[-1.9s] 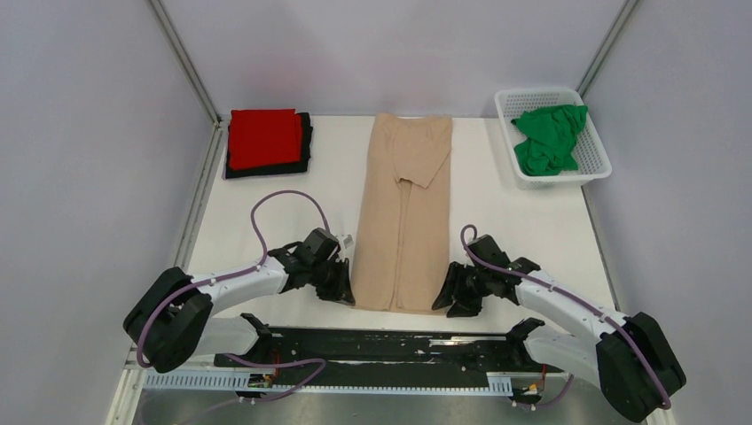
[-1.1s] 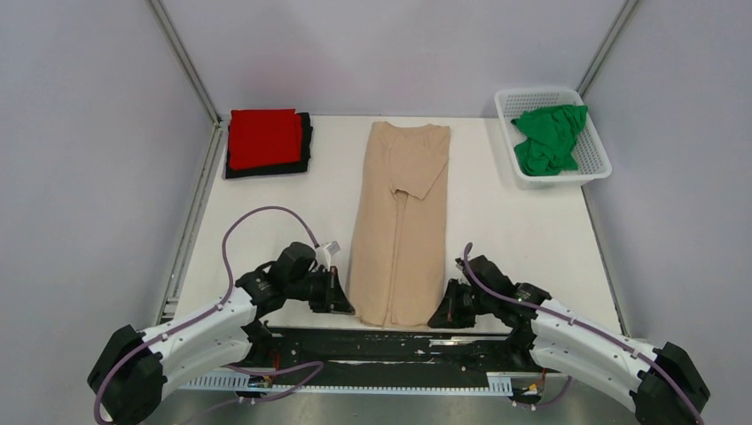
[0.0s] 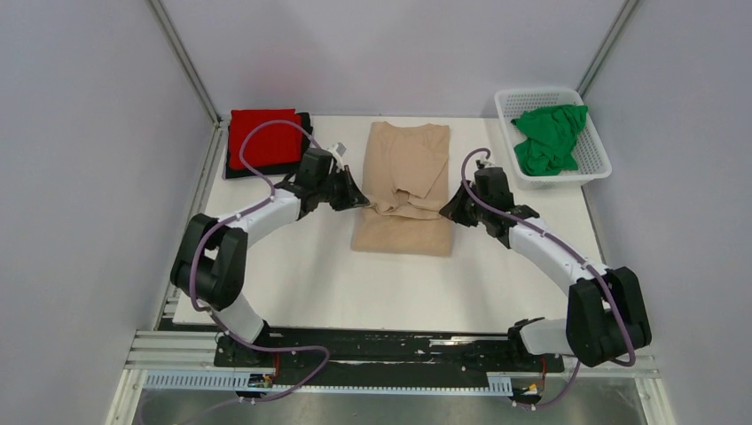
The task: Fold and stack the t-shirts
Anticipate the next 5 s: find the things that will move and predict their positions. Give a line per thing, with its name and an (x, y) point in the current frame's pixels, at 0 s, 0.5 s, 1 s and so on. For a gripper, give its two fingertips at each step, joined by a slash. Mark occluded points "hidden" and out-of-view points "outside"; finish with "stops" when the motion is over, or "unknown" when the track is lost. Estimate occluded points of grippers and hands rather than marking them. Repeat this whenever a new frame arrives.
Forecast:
beige t-shirt: (404, 190) (405, 187) (405, 185) (404, 184) (404, 184) (404, 184) (403, 191) (396, 212) (386, 233) (383, 222) (384, 218)
robot's left gripper: (368, 202)/(368, 202) (367, 189)/(367, 189) (362, 182)/(378, 179) (343, 180)/(370, 177) (343, 230)/(366, 226) (360, 229)/(360, 229) (360, 231)/(360, 231) (347, 284)/(347, 284) (341, 258)/(341, 258) (333, 212)/(333, 212) (341, 187)/(341, 187)
robot's right gripper: (442, 212)/(442, 212) (442, 201)/(442, 201) (440, 188)/(449, 194) (433, 191)/(457, 204) (429, 224)/(452, 237) (435, 239)/(447, 246) (434, 245)/(435, 245) (434, 299)/(435, 299) (433, 260)/(433, 260) (430, 215)/(431, 216) (434, 195)/(434, 196)

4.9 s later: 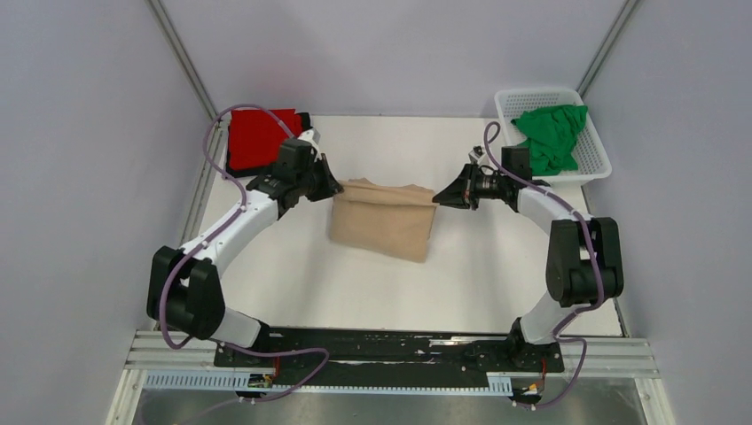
beige t-shirt: (383, 220) (387, 210) (387, 208) (387, 208) (387, 208) (386, 206) (394, 225) (397, 229) (403, 228) (408, 224) (388, 208)
robot's left gripper: (340, 189)/(340, 189) (349, 176)/(349, 176) (345, 155)/(367, 146) (357, 182)/(380, 177) (361, 173)/(384, 168) (364, 171)/(385, 165) (356, 198)/(381, 193) (334, 208)/(363, 203) (347, 242)/(373, 233) (374, 233)/(375, 233) (352, 201)/(352, 201)
robot's right gripper: (434, 199)/(434, 199) (436, 185)/(436, 185) (444, 158)/(454, 175) (418, 179)/(434, 193) (406, 169)/(422, 183) (407, 171)/(422, 186) (409, 183)/(425, 198) (427, 186)/(450, 199) (448, 212)/(475, 225) (458, 216)/(487, 228) (465, 215)/(496, 227)

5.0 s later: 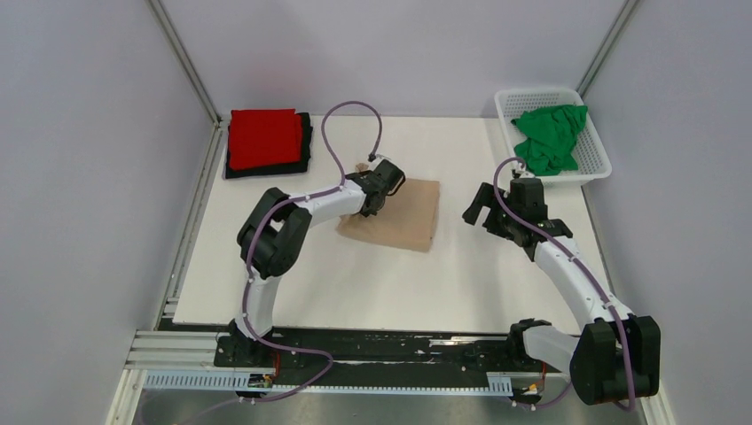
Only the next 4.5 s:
beige t-shirt: (391, 211) (344, 160) (302, 126) (297, 115) (298, 109) (289, 111) (275, 125) (272, 129) (270, 129) (263, 128)
robot's left gripper: (356, 205)/(356, 205) (309, 139)/(309, 139) (275, 102)/(275, 102) (279, 97)/(279, 97) (276, 83)/(276, 83) (257, 90)/(257, 90) (240, 115)/(240, 115) (215, 111)/(245, 110) (240, 127)/(268, 121) (290, 164)/(320, 161)
robot's right gripper: (465, 215)/(495, 227) (473, 216)/(505, 229) (475, 219)/(507, 232) (474, 221)/(504, 234) (472, 223)/(502, 236) (472, 223)/(502, 237) (475, 221)/(506, 235) (476, 216)/(507, 231) (478, 210)/(509, 226) (479, 218)/(509, 234)

